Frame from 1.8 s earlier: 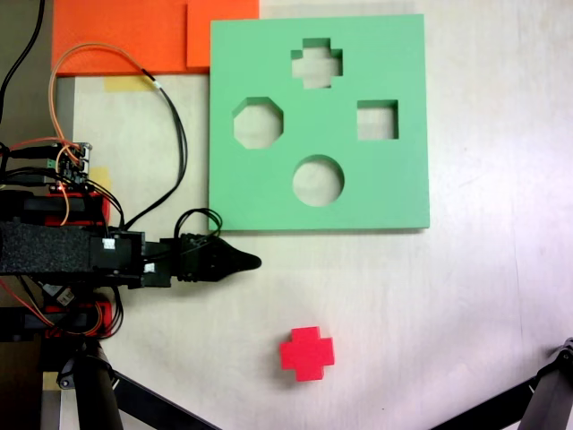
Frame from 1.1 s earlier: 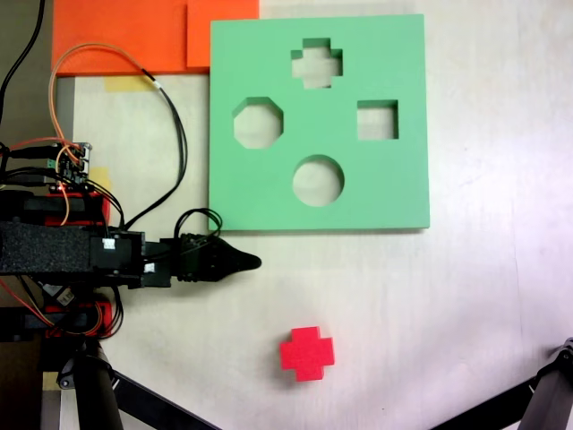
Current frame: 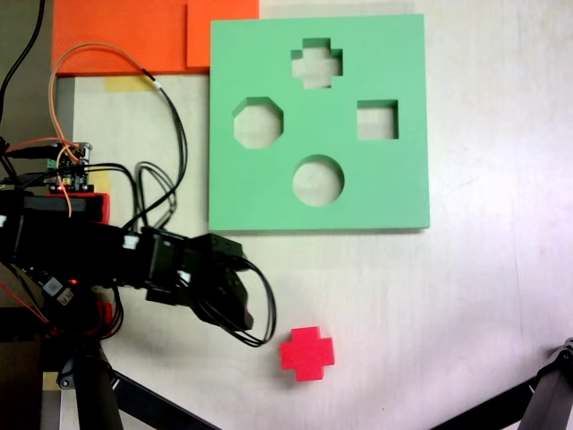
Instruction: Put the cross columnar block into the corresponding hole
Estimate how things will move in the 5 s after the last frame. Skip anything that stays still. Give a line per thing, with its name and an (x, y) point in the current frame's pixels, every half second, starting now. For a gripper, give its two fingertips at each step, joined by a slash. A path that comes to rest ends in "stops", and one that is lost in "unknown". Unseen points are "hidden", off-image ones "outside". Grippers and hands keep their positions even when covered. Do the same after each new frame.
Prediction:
red cross-shaped block: (308, 353) (308, 353) (308, 353) (308, 353) (309, 348) (311, 335) (311, 228) (305, 134) (302, 79) (305, 64) (311, 51)
robot gripper: (249, 326)/(240, 253) (268, 351)/(263, 274) (288, 375)/(286, 294) (307, 400)/(310, 315) (307, 379)/(310, 318) (306, 360)/(312, 300) (300, 251)/(302, 187) (292, 156)/(293, 93) (288, 101)/(288, 39) (295, 89)/(295, 26) (305, 77)/(304, 15)

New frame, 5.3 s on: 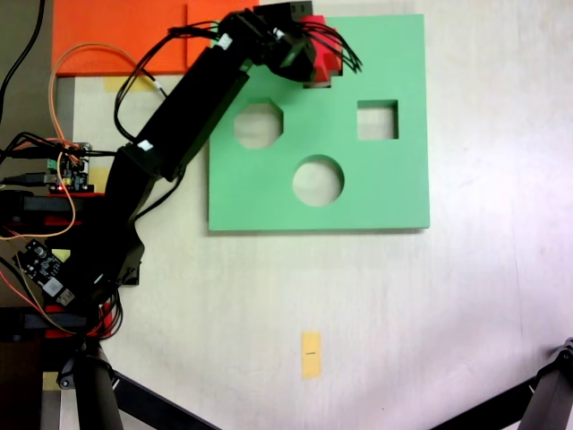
robot gripper: (308, 75)/(306, 13) (312, 77)/(311, 14) (312, 77)/(310, 14) (311, 76)/(308, 13) (303, 68)/(298, 4) (307, 77)/(304, 13) (309, 78)/(307, 16) (312, 79)/(309, 18) (314, 80)/(312, 20) (312, 98)/(313, 19) (286, 124)/(271, 26)

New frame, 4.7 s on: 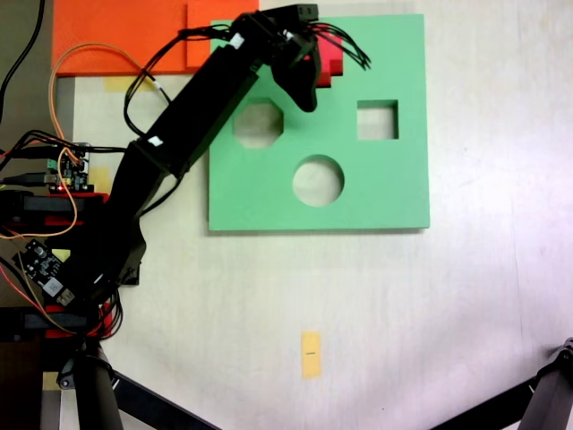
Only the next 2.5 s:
robot gripper: (310, 109)/(312, 17) (270, 133)/(244, 32) (266, 202)/(252, 155) (263, 257)/(259, 255) (262, 262)/(259, 260) (261, 268)/(258, 266)

